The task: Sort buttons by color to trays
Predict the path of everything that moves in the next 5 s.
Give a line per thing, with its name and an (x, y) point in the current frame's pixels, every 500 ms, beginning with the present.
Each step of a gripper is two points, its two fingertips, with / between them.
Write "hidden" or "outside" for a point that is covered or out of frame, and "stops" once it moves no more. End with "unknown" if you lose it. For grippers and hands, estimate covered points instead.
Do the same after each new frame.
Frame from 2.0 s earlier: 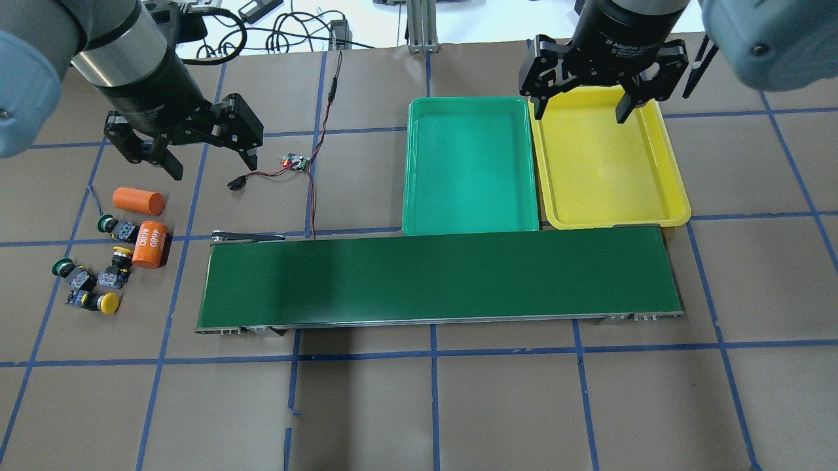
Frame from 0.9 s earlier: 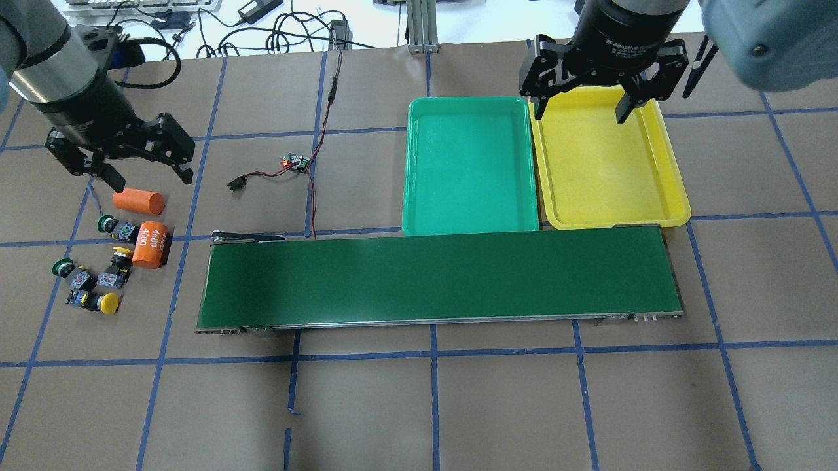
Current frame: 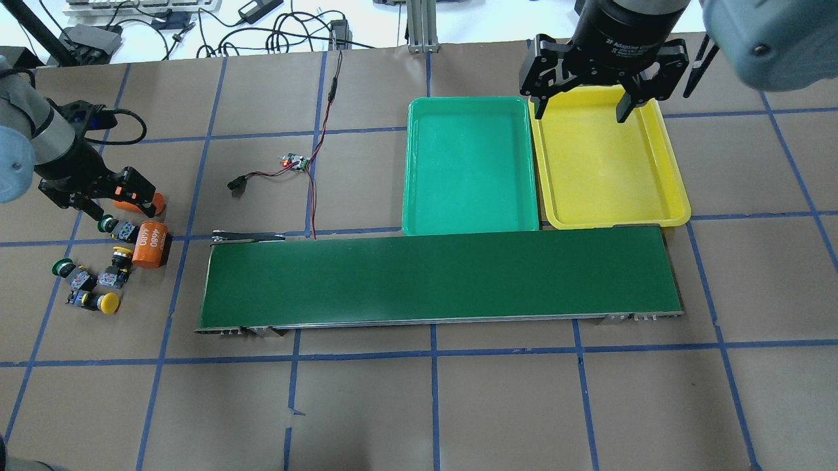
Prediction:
orange cylinder with white print: (151, 243) (151, 243) (151, 243) (149, 239) (149, 231) (209, 255) (247, 275) (258, 287) (267, 288) (275, 288) (284, 287)
robot's left gripper: (103, 231)/(150, 227) (121, 249)/(166, 246) (134, 255)/(169, 254) (137, 252)/(160, 252) (126, 237)/(149, 244) (201, 253)/(216, 270) (237, 279)/(243, 302) (234, 257)/(238, 294) (154, 228)/(167, 268) (96, 236)/(114, 267) (100, 243)/(125, 268)

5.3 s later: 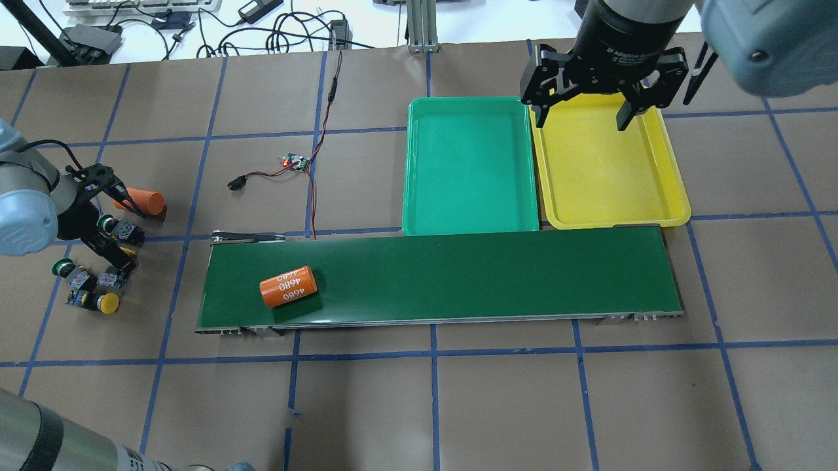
orange cylinder with white print: (288, 287) (298, 286) (308, 285) (316, 281) (324, 276) (333, 276) (342, 277) (351, 276) (358, 276) (366, 276) (378, 275)
yellow push button: (117, 268) (113, 266) (108, 265) (140, 260) (198, 264) (247, 274) (273, 277) (281, 276) (289, 276) (296, 276) (307, 275)
robot's left gripper: (103, 248)/(130, 270) (94, 255)/(122, 275) (103, 266)/(116, 275) (126, 259)/(141, 265) (195, 264)/(215, 266) (251, 282)/(272, 282) (244, 274)/(286, 274) (189, 233)/(238, 235) (90, 245)/(132, 251) (44, 257)/(79, 272) (45, 255)/(76, 274)
robot's right gripper: (543, 121)/(616, 124) (543, 121)/(617, 125) (543, 122)/(617, 125) (543, 123)/(617, 125) (545, 125)/(619, 128) (545, 126)/(619, 129) (545, 126)/(619, 129) (545, 127)/(619, 129) (548, 127)/(621, 128) (554, 130)/(628, 128) (556, 132)/(631, 130)

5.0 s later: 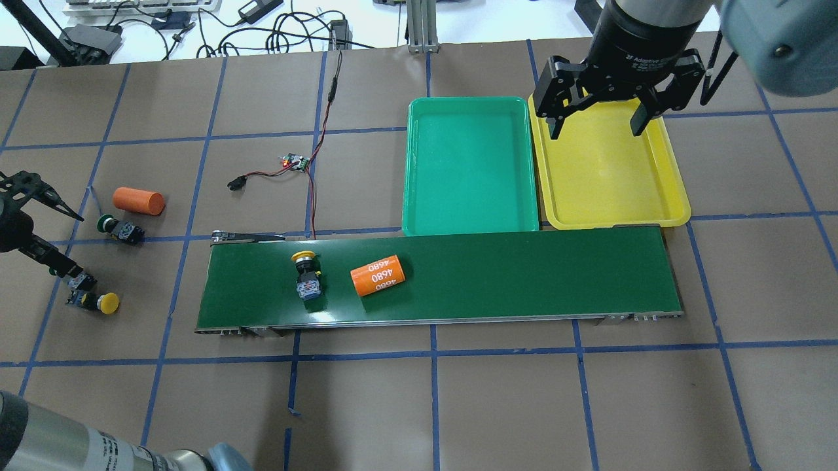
orange cylinder with white print: (377, 275) (387, 274) (396, 274) (406, 274) (416, 273) (426, 273) (436, 272) (447, 272) (457, 272) (468, 271) (478, 271)
yellow push button: (306, 275) (316, 274) (326, 274) (335, 274) (345, 273) (355, 273) (364, 272) (375, 272) (385, 272) (395, 271) (405, 271)
green push button: (73, 275) (75, 274) (76, 273) (77, 272) (78, 272) (79, 272) (79, 271) (93, 252) (192, 240) (262, 259) (290, 270)
robot's left gripper: (44, 255)/(76, 274) (54, 259)/(83, 278) (58, 262)/(87, 281) (51, 260)/(81, 279) (52, 264)/(81, 282) (58, 267)/(86, 285) (61, 267)/(86, 283) (74, 249)/(103, 263) (170, 234)/(209, 241) (251, 262)/(295, 260) (259, 270)/(309, 267)

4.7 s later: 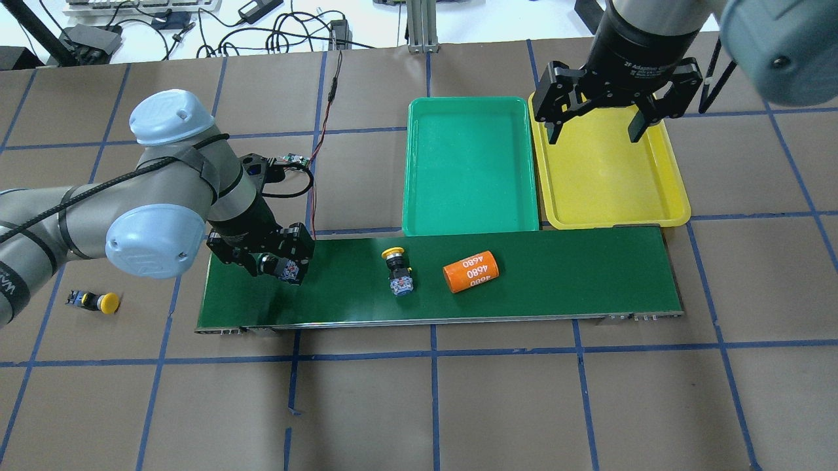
orange cylinder with white print: (471, 271) (482, 271) (492, 270) (502, 270) (510, 270) (519, 270) (532, 268) (542, 268) (553, 267) (563, 267) (572, 266)
yellow push button: (398, 271) (409, 271) (419, 271) (428, 270) (437, 270) (446, 270) (459, 269) (469, 268) (478, 268) (488, 268) (498, 267)
green push button: (283, 268) (294, 271) (304, 272) (313, 272) (322, 272) (330, 272) (343, 271) (354, 271) (363, 270) (372, 270) (382, 270)
yellow push button: (94, 301) (94, 301) (94, 301) (94, 301) (94, 301) (94, 301) (94, 301) (94, 301) (89, 293) (133, 279) (202, 277)
robot's left gripper: (260, 272)/(304, 269) (253, 263)/(304, 259) (165, 252)/(214, 246) (84, 274)/(127, 277) (60, 289)/(98, 297) (61, 292)/(98, 300) (70, 296)/(105, 303) (73, 298)/(109, 305) (70, 293)/(102, 297) (118, 266)/(155, 265) (219, 264)/(260, 259)

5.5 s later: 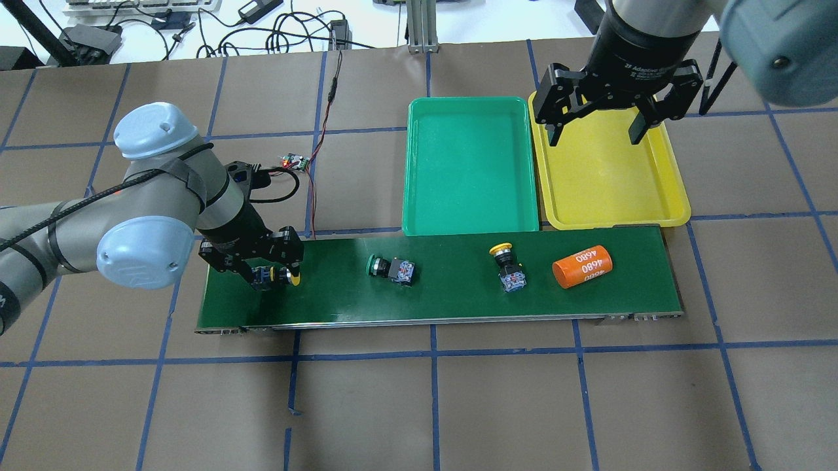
orange cylinder with white print: (583, 266) (594, 265) (605, 264) (615, 264) (625, 264) hidden hidden hidden hidden (696, 263) (702, 253)
yellow push button: (508, 267) (519, 266) (530, 266) (541, 266) (553, 266) (563, 265) (573, 264) (574, 262) (604, 208) (627, 167) (624, 175)
green push button: (392, 270) (402, 269) (413, 268) (424, 268) (434, 267) (444, 267) (454, 267) (462, 266) (474, 266) (487, 265) (499, 265)
yellow push button: (275, 275) (286, 271) (298, 267) (309, 266) (320, 266) (329, 265) (339, 264) (347, 264) (359, 264) (372, 263) (383, 262)
green push button: hidden hidden (122, 230) (122, 230) (122, 230) (122, 230) (125, 232) (124, 230) (135, 224) (170, 230) (221, 251)
robot's left gripper: (256, 277)/(297, 271) (246, 251)/(295, 245) (191, 224)/(239, 218) (95, 207)/(137, 213) (77, 200)/(111, 217) (84, 213)/(114, 230) (104, 227)/(131, 243) (102, 225)/(127, 239) (108, 221)/(138, 230) (160, 229)/(197, 230) (244, 252)/(285, 250)
robot's right gripper: (555, 139)/(629, 138) (556, 142)/(629, 140) (553, 181)/(623, 178) (544, 254)/(602, 252) (545, 269)/(600, 268) (550, 273)/(605, 271) (549, 276)/(600, 272) (564, 266)/(587, 263) (594, 200)/(617, 199) (626, 163)/(649, 163) (627, 167)/(676, 164)

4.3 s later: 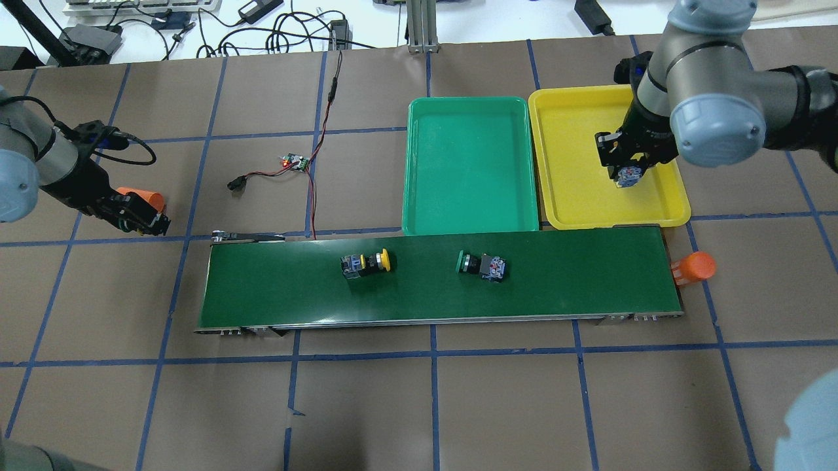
orange cylinder with white print: (693, 268) (699, 258) (705, 248) (710, 239) (710, 239) hidden hidden hidden (710, 239) stops
yellow push button: (628, 164) (626, 171) (623, 179) (621, 186) (621, 186) hidden hidden hidden hidden hidden (621, 186)
green push button: (482, 266) (493, 265) (505, 265) (515, 264) (522, 264) (536, 263) (548, 263) (559, 263) (561, 235) (535, 182) (504, 177)
yellow push button: (367, 263) (378, 263) (389, 262) (399, 262) (406, 262) (420, 262) (432, 261) (444, 260) (455, 259) (464, 259) (473, 259)
green push button: (145, 220) (197, 241) (248, 261) (291, 278) (299, 277) (312, 276) (325, 275) (337, 275) (347, 275) (357, 275) (366, 274)
robot's left gripper: (129, 227)/(162, 231) (207, 234)/(248, 233) (260, 269)/(302, 266) (267, 268)/(315, 263) (233, 227)/(281, 222) (139, 186)/(184, 193) (107, 171)/(147, 182) (110, 178)/(145, 191) (114, 183)/(148, 197) stops
robot's right gripper: (615, 171)/(638, 170) (627, 164)/(663, 163) (629, 181)/(681, 173) (625, 258)/(672, 237) (604, 288)/(626, 246) (595, 281)/(606, 237) (577, 284)/(584, 239) (572, 282)/(576, 245) (571, 256)/(573, 235) (535, 184)/(537, 164) (510, 177)/(512, 147)

